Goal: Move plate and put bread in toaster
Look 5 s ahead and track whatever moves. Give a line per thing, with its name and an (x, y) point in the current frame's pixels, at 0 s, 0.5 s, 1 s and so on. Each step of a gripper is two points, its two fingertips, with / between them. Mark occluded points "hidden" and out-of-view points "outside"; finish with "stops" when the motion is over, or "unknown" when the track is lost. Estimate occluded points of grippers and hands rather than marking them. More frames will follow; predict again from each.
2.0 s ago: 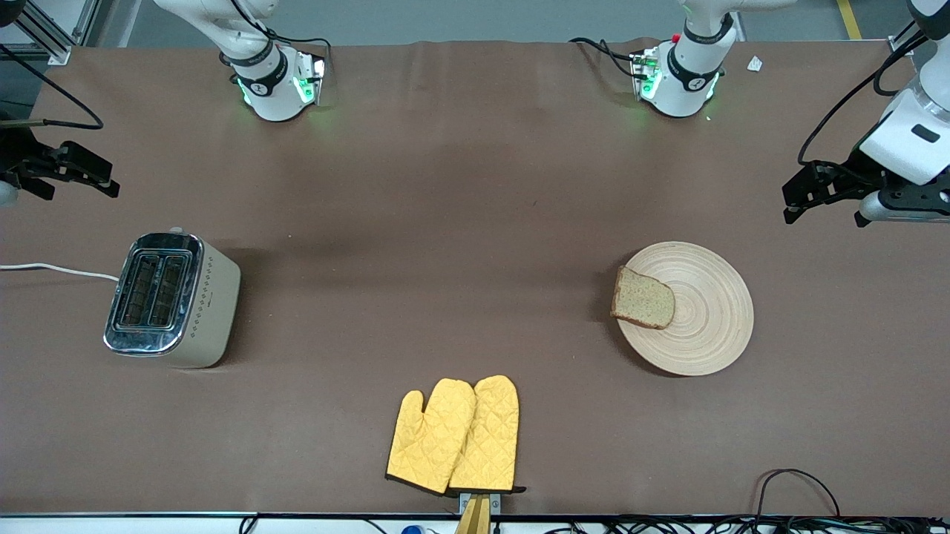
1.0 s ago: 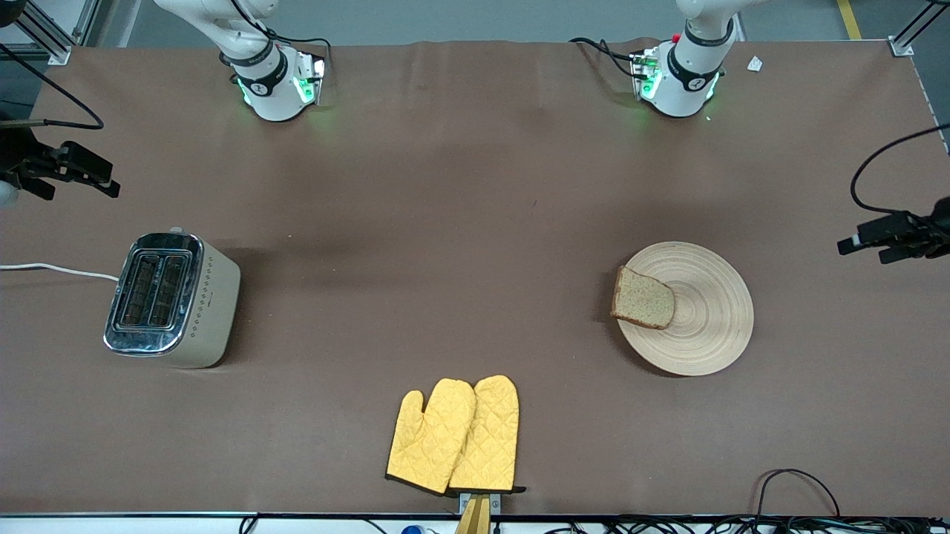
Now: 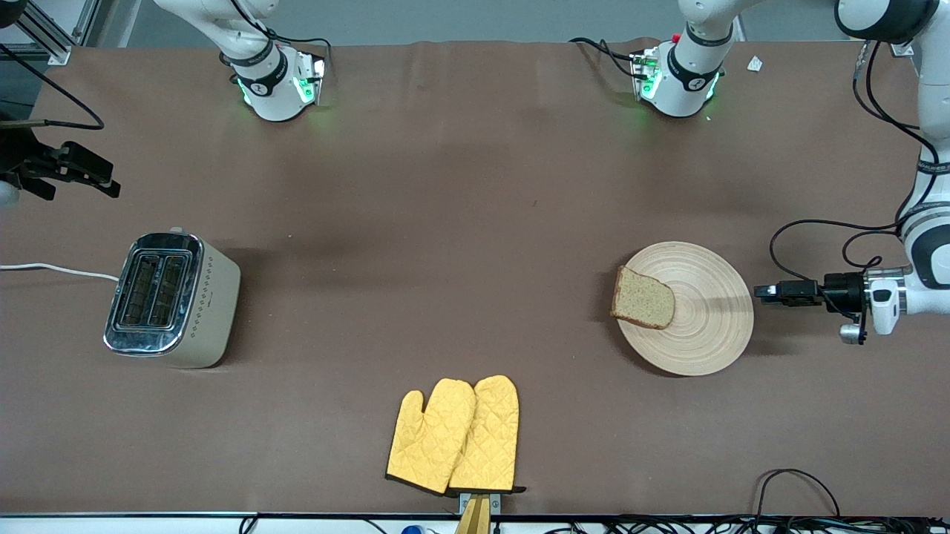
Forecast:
round wooden plate: (686, 309) (686, 309) (686, 309) (682, 309) (655, 311) (563, 318) (435, 305) (375, 297) stops
slice of bread: (643, 300) (643, 300) (643, 300) (638, 299) (610, 300) (516, 310) (393, 308) (338, 300) stops
robot's left gripper: (757, 292)/(763, 299) (746, 294)/(752, 301) (737, 299)/(742, 305) (731, 303)/(732, 304) (712, 307)/(713, 308) (619, 321)/(620, 322) (470, 305)/(472, 305) (419, 279)/(421, 279) (419, 286)/(429, 290) (474, 320)/(496, 333) (584, 334)/(605, 353)
robot's right gripper: (56, 194)/(115, 192) (55, 194)/(115, 192) (54, 195)/(114, 192) (54, 195)/(114, 193) (53, 197)/(113, 194) (126, 241)/(180, 242) (204, 286)/(252, 290) (247, 312)/(290, 313) (264, 312)/(305, 309) (276, 307)/(306, 305) (281, 306)/(309, 304)

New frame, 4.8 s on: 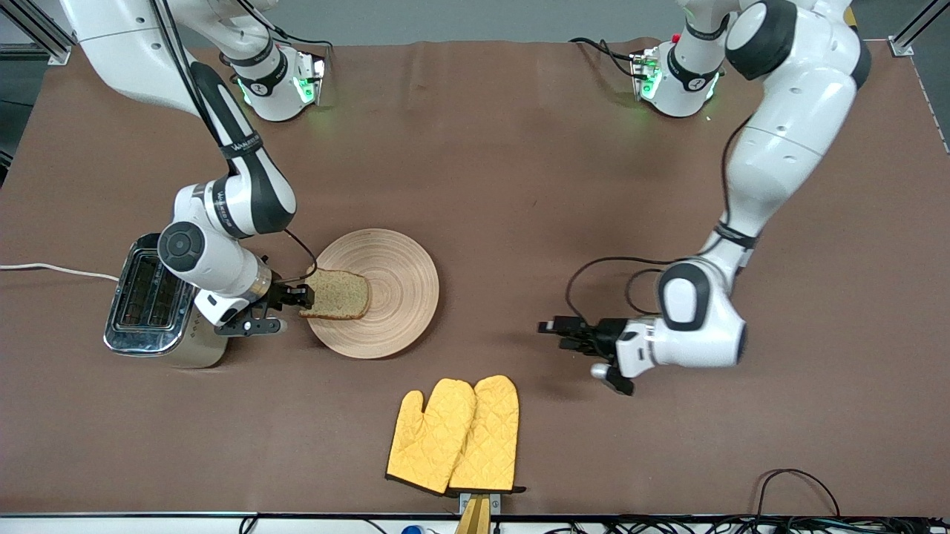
slice of bread: (335, 294) (335, 294) (335, 294) (334, 292) (329, 287) (325, 283) (287, 282) (196, 285) (150, 281) (140, 270) (156, 282)
robot's left gripper: (539, 328)/(558, 343) (627, 347)/(655, 371) (704, 358)/(751, 389) (781, 314)/(851, 334) (809, 291)/(878, 297) (799, 247)/(859, 244) (801, 239)/(861, 236) (796, 236)/(854, 230) stops
robot's right gripper: (279, 306)/(307, 305) (283, 306)/(310, 304) (289, 305)/(309, 304) (293, 304)/(308, 303) (301, 303)/(307, 303) (303, 299)/(304, 299) (258, 284)/(261, 284) (139, 284)/(142, 284) (105, 282)/(107, 283) (118, 277)/(120, 277) (121, 276)/(143, 281)

